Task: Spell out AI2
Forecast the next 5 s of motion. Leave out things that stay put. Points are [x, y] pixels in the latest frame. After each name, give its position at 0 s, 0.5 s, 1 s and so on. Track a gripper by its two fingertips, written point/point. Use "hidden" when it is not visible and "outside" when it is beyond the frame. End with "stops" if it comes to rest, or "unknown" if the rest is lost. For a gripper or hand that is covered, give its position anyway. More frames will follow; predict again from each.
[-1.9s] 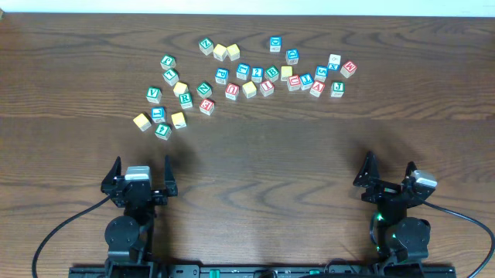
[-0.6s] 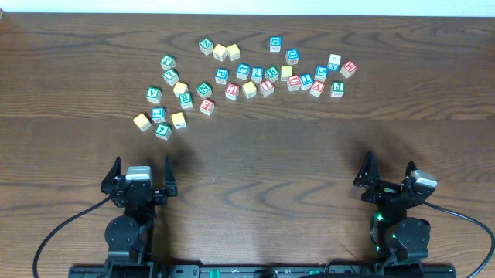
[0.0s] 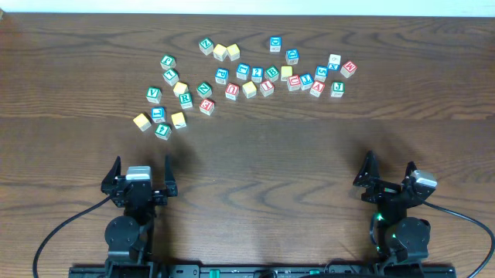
left gripper: [118, 156]/[167, 154] [119, 155]/[168, 154] [119, 137]/[169, 138] [135, 102]/[172, 103] [142, 85]/[176, 86] [144, 79]/[178, 79] [144, 81]/[178, 81] [144, 82]/[178, 83] [144, 83]/[178, 84] [144, 85]/[178, 86] [143, 80]/[176, 79]
right gripper: [370, 151]/[411, 161] [370, 151]/[411, 161] [370, 151]/[411, 161] [370, 151]/[411, 161] [372, 150]/[413, 161] [379, 142]/[424, 152] [377, 118]/[421, 126] [354, 87]/[387, 93] [337, 66]/[369, 70] [329, 58]/[359, 67] [315, 73]/[342, 82]

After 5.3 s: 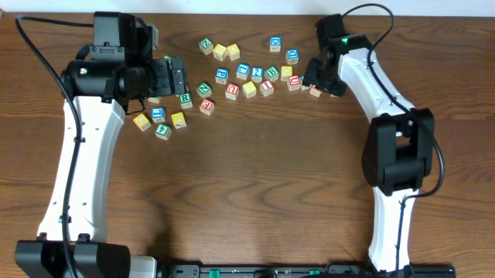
red letter A block: [317, 89] [316, 89] [318, 89] [318, 89] [292, 103] [260, 123] [254, 125] [249, 127] stops
right gripper: [306, 82]/[332, 90] [306, 83]/[331, 89] [309, 85]/[329, 89] [311, 86]/[325, 89] [285, 101]/[300, 102] [253, 121]/[268, 119] [247, 123]/[262, 122] [241, 125]/[257, 124] [243, 110]/[264, 109] [249, 86]/[273, 83] [253, 66]/[278, 63]

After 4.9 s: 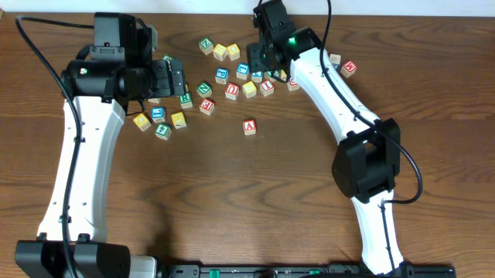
red letter I block: [266, 88] [266, 88] [266, 88] [266, 88] [267, 88] [267, 88] [267, 88] [267, 88] [267, 88] [267, 90] [271, 100]
right gripper: [254, 66]/[279, 63] [254, 77]/[277, 73] [255, 86]/[276, 81] [257, 88]/[276, 83] [258, 89]/[275, 84] [258, 89]/[275, 84] [258, 89]/[275, 84] [258, 89]/[275, 84] [258, 89]/[275, 84] [259, 91]/[275, 86] [262, 99]/[278, 95]

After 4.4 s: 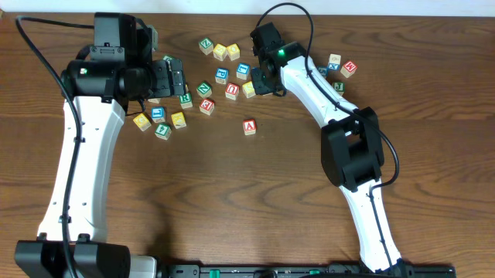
red letter I block: [267, 88] [270, 98] [273, 109] [272, 117] [268, 124] [264, 124] stops
left gripper: [142, 78]/[174, 76] [142, 78]/[174, 76] [142, 78]/[174, 76] [142, 78]/[173, 76] [141, 77]/[172, 75] [141, 77]/[172, 75] [141, 77]/[172, 75] [141, 77]/[172, 75] [141, 77]/[172, 75] [131, 78]/[162, 74] [122, 80]/[153, 73]
right gripper: [258, 89]/[275, 84] [262, 97]/[277, 94] [265, 106]/[280, 103] [263, 114]/[279, 110] [259, 120]/[275, 117] [256, 124]/[271, 120] [255, 125]/[271, 121] [253, 124]/[271, 120] [251, 117]/[270, 112] [238, 123]/[255, 119] [225, 130]/[240, 125]

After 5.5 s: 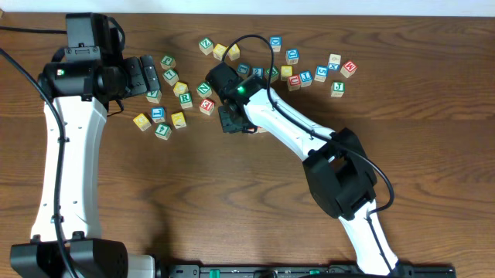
red letter A block: [249, 127] [261, 124] stops
red letter I block: [261, 125] [271, 124] stops
right gripper: [228, 129]/[243, 125] [238, 124]/[254, 122] [240, 118]/[255, 116] [283, 102]/[298, 103] [282, 119]/[296, 120] [276, 123]/[291, 123] [277, 123]/[292, 123] [277, 111]/[293, 111] [262, 66]/[285, 65] [248, 66]/[271, 64] [249, 70]/[269, 68]

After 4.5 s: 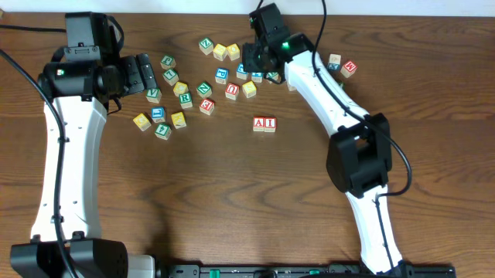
blue number 2 block: [257, 74] hidden hidden hidden hidden hidden [287, 106] [288, 123] stops
right gripper: [248, 66]/[271, 64] [249, 70]/[269, 68] [249, 74]/[267, 72] [251, 79]/[267, 77] [261, 86]/[277, 85] [271, 93]/[287, 92] [279, 103]/[295, 103] [280, 120]/[295, 120] [278, 124]/[294, 124] [279, 123]/[296, 122] [279, 122]/[297, 121]

